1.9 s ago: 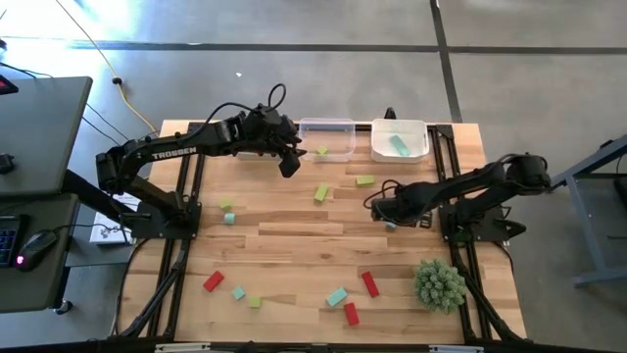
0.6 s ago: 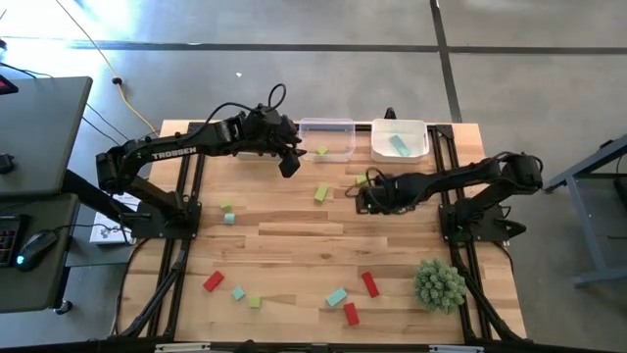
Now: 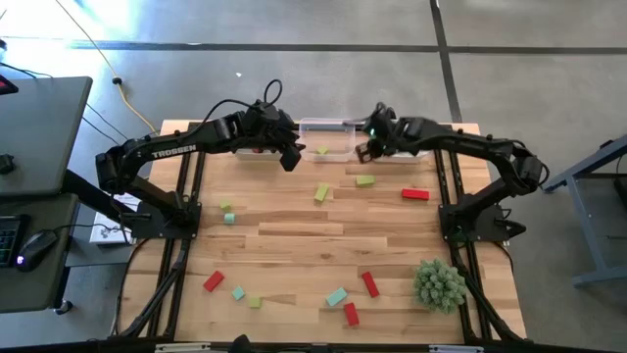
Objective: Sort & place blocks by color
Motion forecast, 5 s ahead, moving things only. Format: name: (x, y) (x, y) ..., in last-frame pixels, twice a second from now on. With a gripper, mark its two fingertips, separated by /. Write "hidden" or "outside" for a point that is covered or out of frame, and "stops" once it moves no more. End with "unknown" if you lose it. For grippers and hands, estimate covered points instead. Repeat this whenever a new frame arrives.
robot's left gripper: (299, 137)/(305, 146) (295, 132)/(302, 139) (286, 138)/(294, 144) (286, 140)/(293, 146) (278, 147)/(286, 153) (265, 173)/(274, 182) (253, 210)/(261, 220) (235, 236)/(243, 247) (216, 252)/(226, 262) (205, 263)/(215, 273) (208, 274)/(218, 284)
robot's right gripper: (373, 147)/(379, 145) (392, 127)/(398, 125) (389, 143)/(394, 140) (390, 147)/(395, 144) (386, 144)/(395, 138) (381, 128)/(389, 122) (385, 134)/(394, 128) (383, 145)/(392, 139) (373, 161)/(381, 153) (367, 170)/(375, 161) (367, 171)/(374, 163)

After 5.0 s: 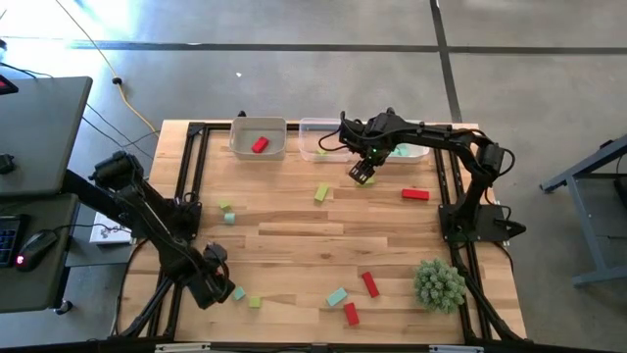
red rectangular block: hidden hidden (223, 281) (235, 251) (249, 212) (254, 182) (254, 157) (254, 132) (255, 134) (263, 144) (269, 151)
robot's left gripper: (208, 274)/(218, 284) (207, 280)/(218, 289) (212, 283)/(217, 288) (233, 271)/(237, 275) (253, 219)/(258, 223) (254, 174)/(259, 177) (247, 143)/(252, 146) (251, 139)/(256, 141) (251, 140)/(257, 143) (252, 141)/(260, 145) (256, 136)/(263, 142)
robot's right gripper: (367, 171)/(374, 163) (367, 171)/(374, 162) (367, 171)/(374, 163) (365, 173)/(373, 165) (358, 170)/(365, 162) (340, 165)/(346, 157) (326, 154)/(330, 143) (325, 140)/(329, 129) (325, 137)/(331, 128) (327, 148)/(335, 142) (323, 172)/(332, 166)

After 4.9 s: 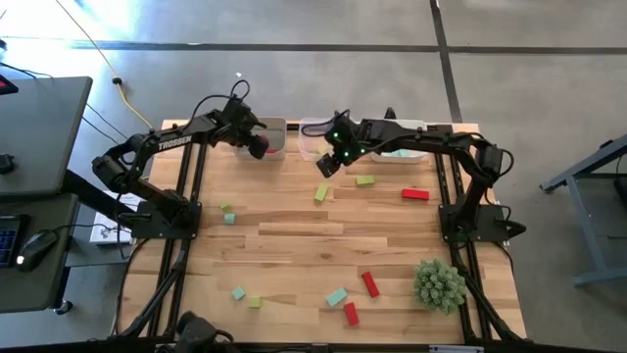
robot's left gripper: (254, 138)/(262, 144) (265, 142)/(271, 151) (273, 152)/(278, 162) (276, 157)/(280, 167) (274, 163)/(279, 173) (277, 178)/(282, 187) (280, 204)/(284, 215) (280, 212)/(284, 222) (280, 212)/(283, 223) (280, 212)/(283, 223) (279, 222)/(283, 230)
robot's right gripper: (323, 166)/(331, 161) (334, 192)/(344, 187) (348, 219)/(359, 212) (353, 245)/(364, 238) (362, 269)/(374, 263) (368, 283)/(380, 277) (370, 291)/(382, 284) (368, 291)/(379, 284) (365, 295)/(376, 288) (368, 294)/(372, 292) (354, 289)/(357, 285)

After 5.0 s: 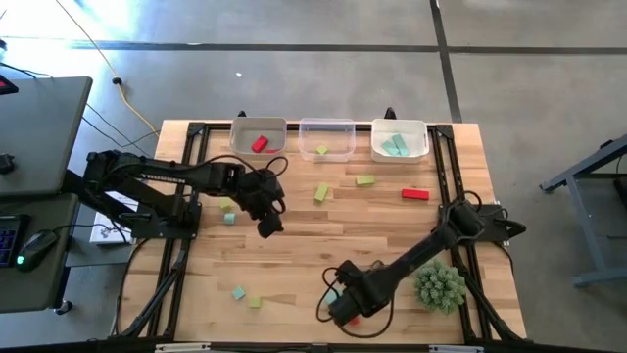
robot's left gripper: (279, 222)/(283, 230) (291, 205)/(295, 209) (291, 172)/(295, 175) (290, 151)/(294, 152) (290, 150)/(295, 151) (289, 150)/(295, 150) stops
robot's right gripper: (354, 289)/(357, 285) (341, 251)/(344, 247) (323, 205)/(325, 200) (307, 175)/(308, 170) (302, 165)/(303, 160) (300, 157)/(301, 152) (299, 156)/(300, 151) stops

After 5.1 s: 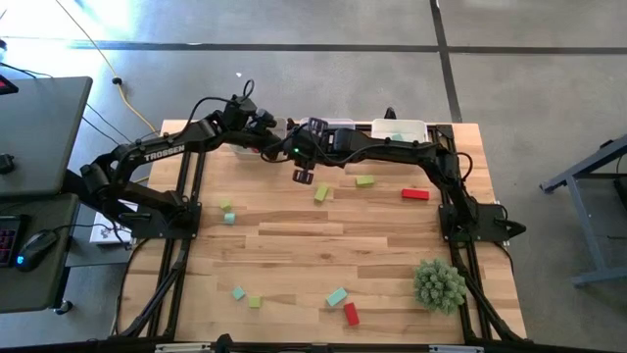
robot's left gripper: (289, 145)/(290, 146) (272, 138)/(273, 139) (260, 136)/(261, 137) (257, 135)/(262, 138) (263, 136)/(268, 138) (271, 131)/(276, 134) stops
robot's right gripper: (298, 154)/(301, 144) (302, 159)/(309, 146) (304, 160)/(309, 148) (307, 159)/(309, 146) (314, 170)/(312, 158) (322, 184)/(316, 173) (319, 189)/(313, 178) (325, 195)/(317, 185) (324, 198)/(317, 188) (324, 198)/(319, 190) (323, 196)/(320, 192)

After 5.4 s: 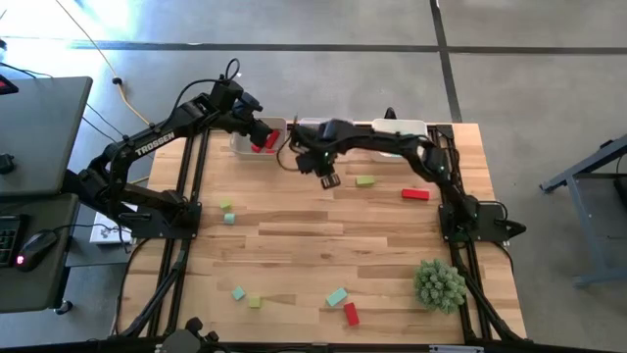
robot's left gripper: (268, 128)/(272, 131) (268, 128)/(272, 131) (267, 128)/(272, 130) (269, 131)/(274, 132) (273, 140)/(278, 141) (274, 153)/(279, 156) (264, 173)/(268, 178) (265, 188)/(269, 194) (266, 202)/(269, 208) (265, 213)/(269, 220) (266, 211)/(269, 217)
robot's right gripper: (319, 171)/(318, 166) (322, 131)/(323, 126) (329, 140)/(330, 136) (331, 148)/(333, 139) (332, 150)/(335, 140) (331, 164)/(334, 153) (332, 208)/(334, 196) (335, 249)/(335, 235) (338, 273)/(336, 256) (340, 301)/(333, 284) (339, 309)/(332, 293)

